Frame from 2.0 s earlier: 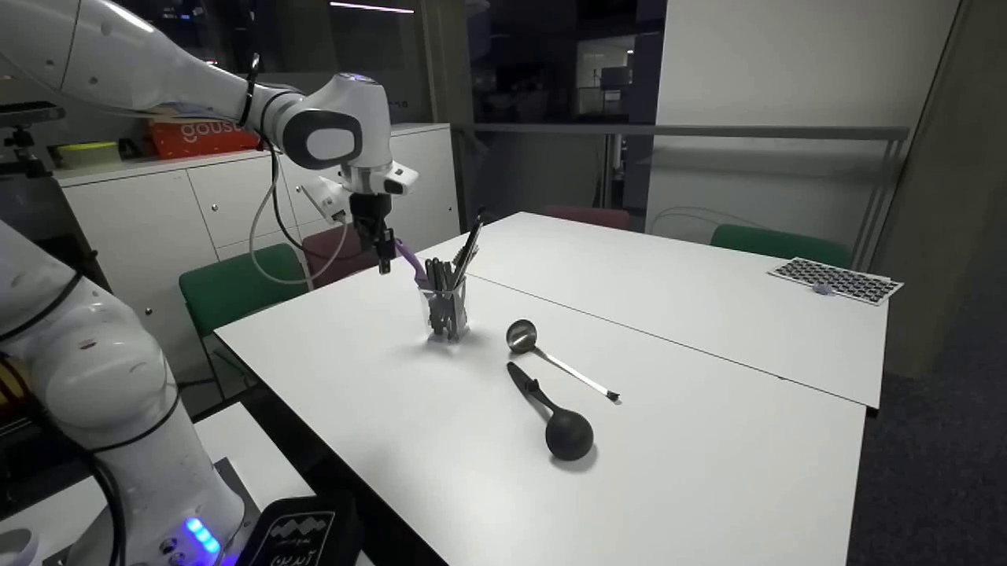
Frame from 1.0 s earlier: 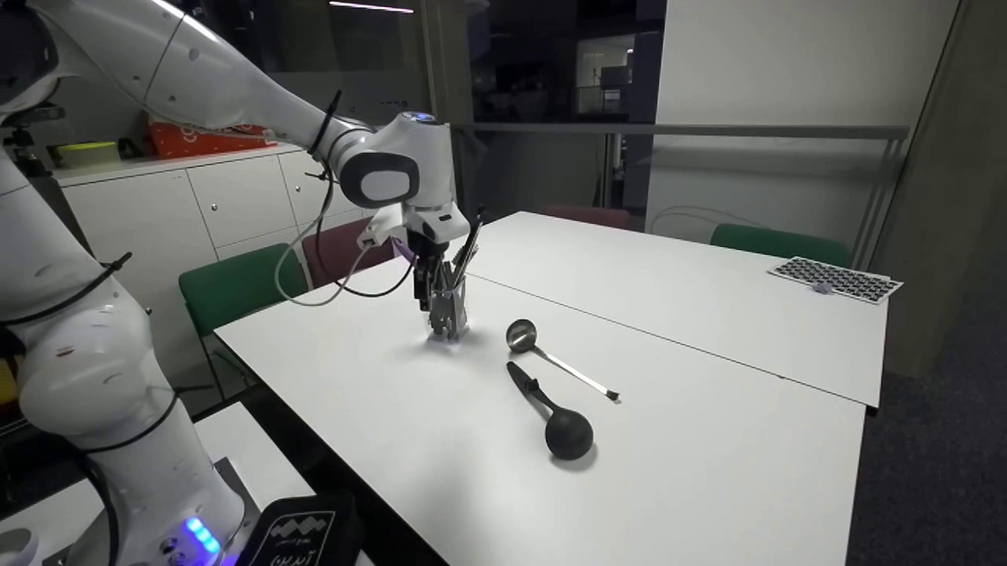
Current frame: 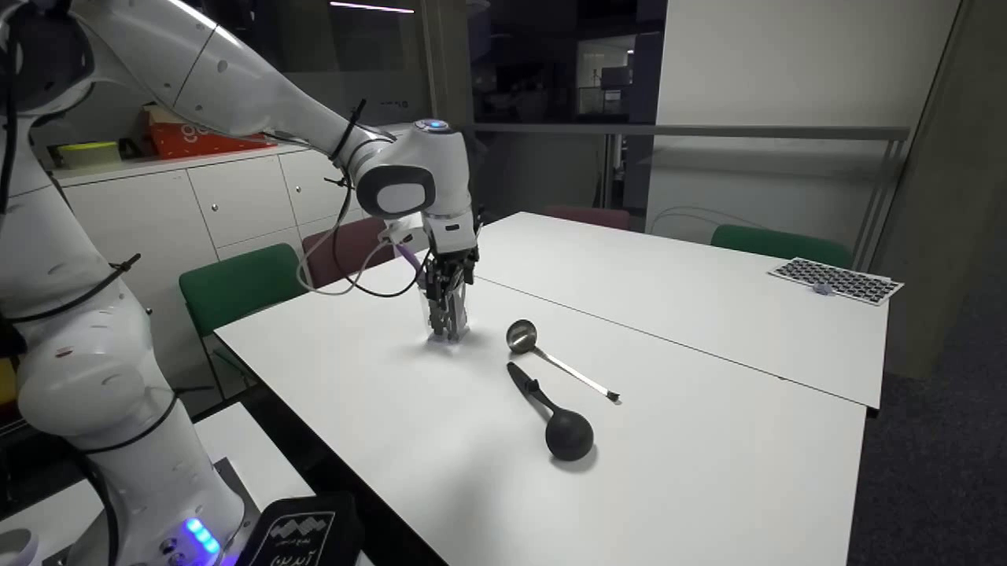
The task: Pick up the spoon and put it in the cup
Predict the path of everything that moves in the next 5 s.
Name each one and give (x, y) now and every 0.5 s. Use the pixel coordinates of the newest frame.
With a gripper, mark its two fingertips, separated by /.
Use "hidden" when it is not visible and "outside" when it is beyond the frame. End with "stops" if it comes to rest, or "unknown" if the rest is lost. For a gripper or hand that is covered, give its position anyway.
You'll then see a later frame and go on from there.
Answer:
gripper: (446, 310)/(469, 285) (479, 342)/(513, 321) (481, 351)/(518, 333) (482, 349)/(516, 331) (494, 365)/(528, 349) (496, 388)/(531, 374) (500, 405)/(536, 392) (515, 406)/(551, 392) (531, 404)/(566, 389) (540, 408)/(574, 393) (540, 417)/(573, 403)

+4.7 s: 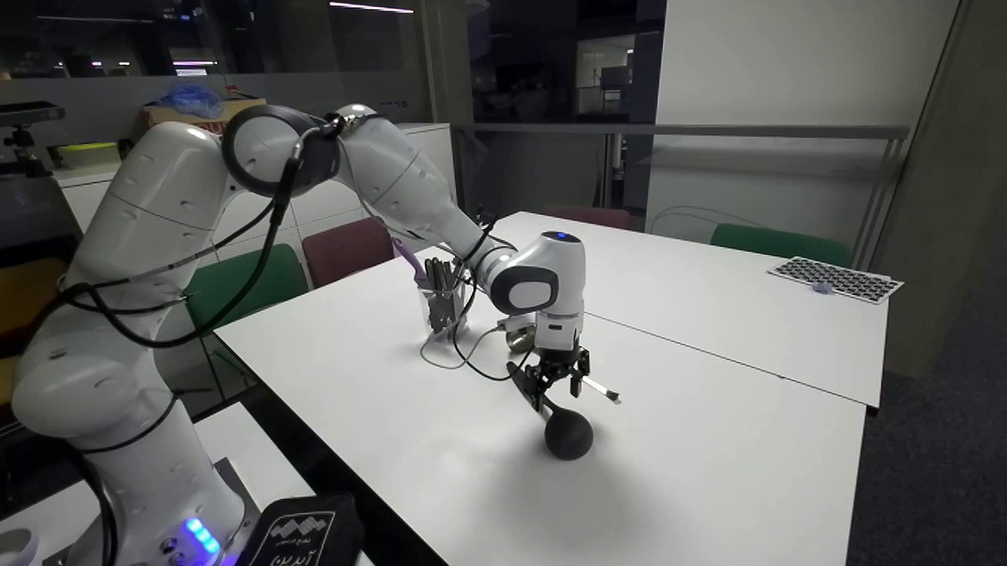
black plastic ladle: (554, 415) (553, 414) (551, 414) (551, 412) (551, 409) (555, 409) (555, 409) (555, 409) (555, 405) (561, 379) (568, 352)
gripper: (540, 411)/(574, 396) (541, 419)/(572, 406) (551, 422)/(563, 416) (556, 420)/(558, 419) (553, 421)/(561, 418) (544, 422)/(570, 410) (544, 420)/(573, 407) (554, 420)/(564, 415) (561, 414)/(563, 413) (568, 397)/(570, 396) (574, 356)/(576, 354)

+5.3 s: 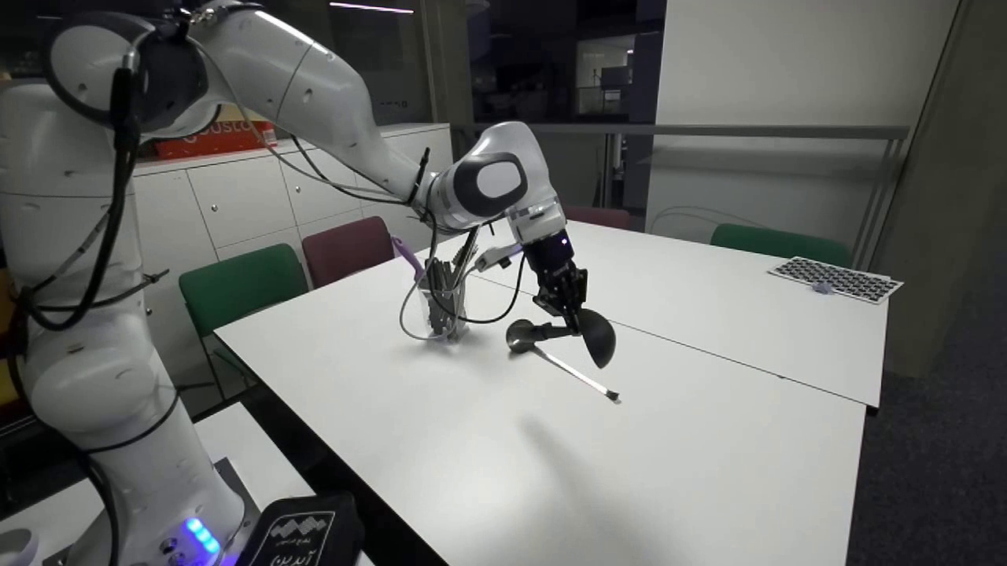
black plastic ladle: (573, 335) (573, 279) (548, 229) (539, 207) (541, 171) (544, 140) (544, 122) (537, 118) (528, 121) (520, 128) (516, 132)
gripper: (581, 334)/(583, 332) (589, 278)/(591, 277) (560, 214)/(562, 213) (553, 206)/(555, 205) (551, 173)/(553, 172) (554, 125)/(555, 125) (552, 108)/(553, 108) (545, 105)/(546, 105) (530, 109)/(530, 109) (522, 122)/(521, 122) (518, 124)/(517, 124)

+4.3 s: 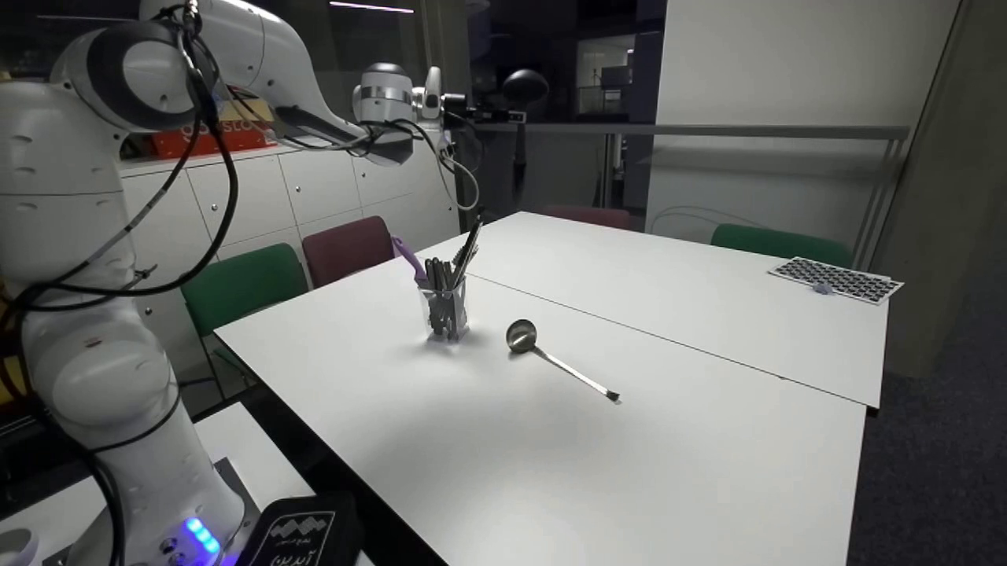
black plastic ladle: (522, 126) (516, 132) (516, 132) (516, 132) (516, 132) (512, 138) (502, 151) (489, 160) (473, 167) (457, 174) (449, 188)
gripper: (524, 117)/(524, 117) (518, 124)/(517, 124) (518, 124)/(517, 124) (518, 124)/(517, 124) (518, 124)/(517, 124) (518, 124)/(517, 124) (508, 141)/(508, 141) (489, 142)/(488, 142) (471, 156)/(470, 156) (458, 162)/(457, 162) (449, 174)/(449, 174)

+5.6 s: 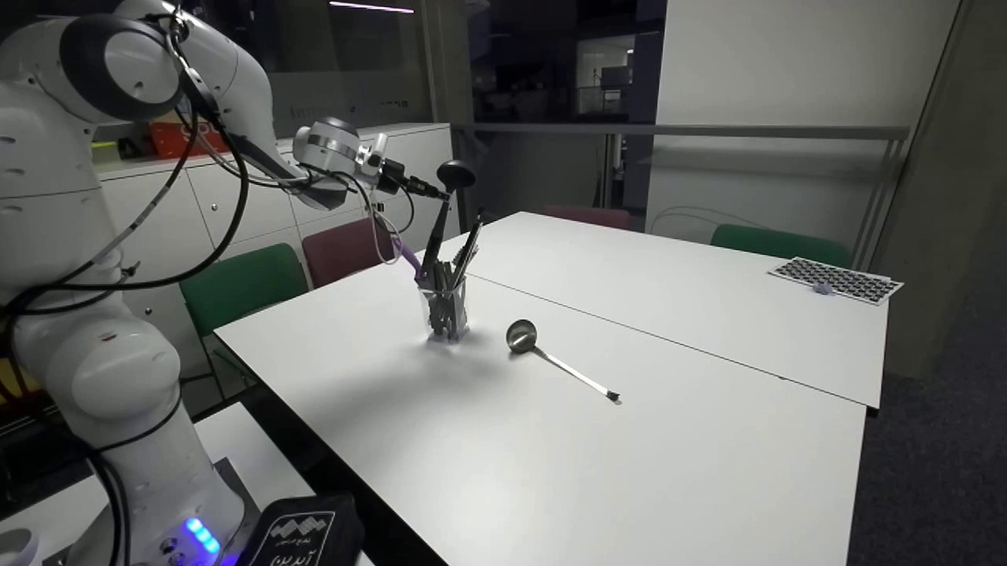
black plastic ladle: (444, 211) (450, 209) (457, 207) (464, 210) (469, 223) (466, 229) (463, 235) (461, 240) stops
gripper: (450, 198)/(450, 198) (459, 199)/(458, 199) (461, 193)/(461, 193) (473, 194)/(473, 194) (475, 207)/(474, 207) (469, 221)/(468, 221) stops

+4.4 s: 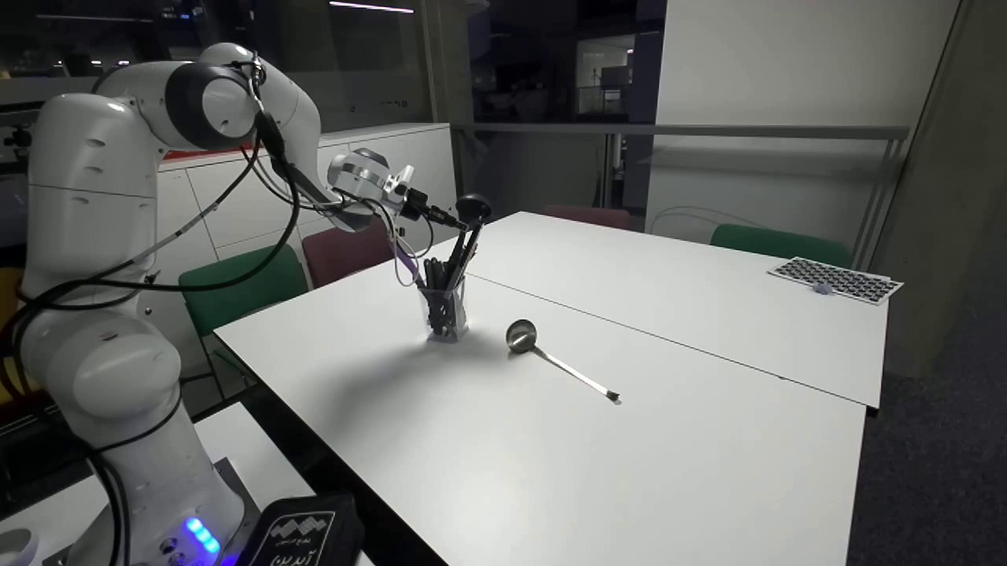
black plastic ladle: (459, 244) (459, 244) (459, 244) (449, 245) (436, 247) (424, 260) stops
gripper: (467, 228)/(466, 228) (467, 228)/(466, 228) (467, 228)/(466, 228) (458, 225)/(455, 224) (418, 203)/(412, 200) (417, 194)/(414, 187) (417, 186)/(415, 173) (404, 165)/(402, 145) (370, 180)/(377, 153) (358, 223)/(370, 197) (356, 227)/(369, 201)

